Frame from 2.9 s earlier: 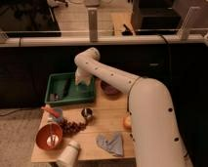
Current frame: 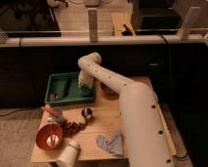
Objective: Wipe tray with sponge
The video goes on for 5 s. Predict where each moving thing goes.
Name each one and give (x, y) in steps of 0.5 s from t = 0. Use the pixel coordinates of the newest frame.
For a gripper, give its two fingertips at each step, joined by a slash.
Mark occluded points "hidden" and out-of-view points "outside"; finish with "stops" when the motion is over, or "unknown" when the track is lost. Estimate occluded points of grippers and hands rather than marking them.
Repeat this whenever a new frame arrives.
blue-green sponge: (85, 91) (85, 91) (86, 92) (84, 90) (82, 89) (78, 90) (73, 91) (70, 94) (72, 95) (79, 95) (80, 93)
robot's right gripper: (83, 87)/(82, 87) (83, 89)/(82, 89) (84, 89)/(82, 89) (82, 89)/(81, 89) (80, 86)/(78, 86) (74, 86)/(73, 86) (70, 88)/(68, 88) (65, 92)/(64, 92) (68, 95)/(67, 95) (75, 95)/(74, 95) (79, 93)/(77, 93)

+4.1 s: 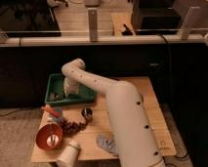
blue-green sponge: (73, 95) (80, 95) (81, 93) (81, 92) (80, 92) (78, 94) (75, 95) (81, 95) (83, 94) (83, 93) (81, 93)
robot's right gripper: (69, 95)/(68, 95) (76, 95)/(75, 95) (79, 92)/(78, 92) (79, 88)/(78, 88) (71, 88)/(70, 88) (68, 90)/(67, 90) (71, 94)/(70, 94) (77, 95)/(76, 95) (80, 93)/(79, 93) (81, 89)/(80, 89) (77, 88)/(76, 88)

